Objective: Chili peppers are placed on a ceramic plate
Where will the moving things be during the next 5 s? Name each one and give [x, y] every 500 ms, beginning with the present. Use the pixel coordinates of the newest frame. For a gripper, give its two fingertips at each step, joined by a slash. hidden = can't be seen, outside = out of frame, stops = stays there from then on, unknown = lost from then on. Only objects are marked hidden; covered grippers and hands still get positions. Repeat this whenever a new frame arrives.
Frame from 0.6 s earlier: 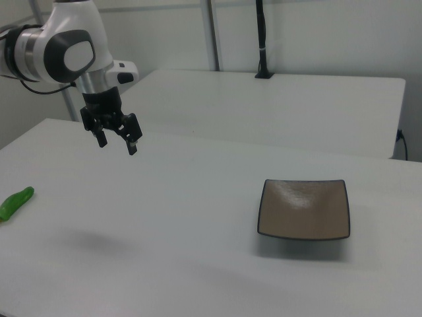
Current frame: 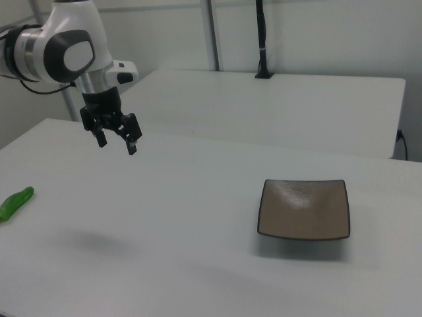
green chili pepper: [15, 203] [15, 203] [15, 203] [15, 203] [15, 203] [15, 203] [15, 203] [32, 196] [58, 186] [92, 174] [164, 152]
gripper: [133, 153]/[106, 146] [132, 153]/[104, 146] [127, 154]/[100, 148] [87, 157]/[62, 150] [46, 174]/[20, 168] [27, 189]/[1, 182] [23, 206]/outside [16, 207]/[6, 206] [28, 200]/[18, 200] [100, 175]/[91, 176] [171, 153]/[160, 153]

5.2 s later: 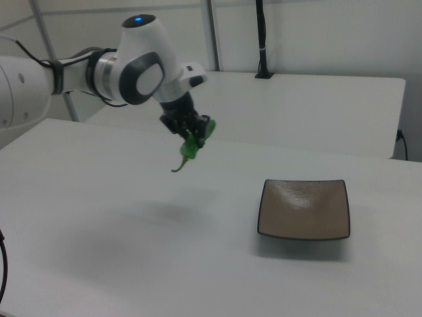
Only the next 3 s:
green chili pepper: [195, 142] [236, 151] [271, 173] [291, 211] stops
gripper: [202, 146]/[191, 144] [245, 151]/[234, 147] [278, 171]/[266, 165] [290, 177]/[261, 163] [254, 180]/[225, 163] [202, 164]/[172, 152] [157, 137]/[127, 130]

